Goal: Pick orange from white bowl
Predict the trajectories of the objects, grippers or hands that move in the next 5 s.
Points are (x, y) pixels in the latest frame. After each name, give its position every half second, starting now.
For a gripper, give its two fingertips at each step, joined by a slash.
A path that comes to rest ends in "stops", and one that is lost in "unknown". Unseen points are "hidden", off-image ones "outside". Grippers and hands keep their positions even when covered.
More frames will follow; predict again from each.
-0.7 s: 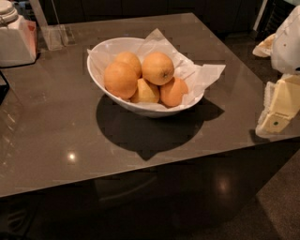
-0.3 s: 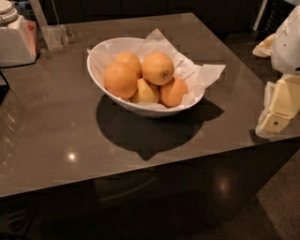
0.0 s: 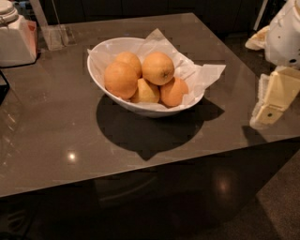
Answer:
robot gripper: (255, 125)/(247, 45) (230, 101)/(217, 32) (220, 91)/(206, 25) (211, 88)/(198, 25) (191, 86)/(177, 30) (181, 87)/(167, 38) (173, 87)/(160, 43) (166, 86)/(156, 45) (162, 86)/(155, 49) (160, 85)/(154, 52) (159, 84)/(154, 51)

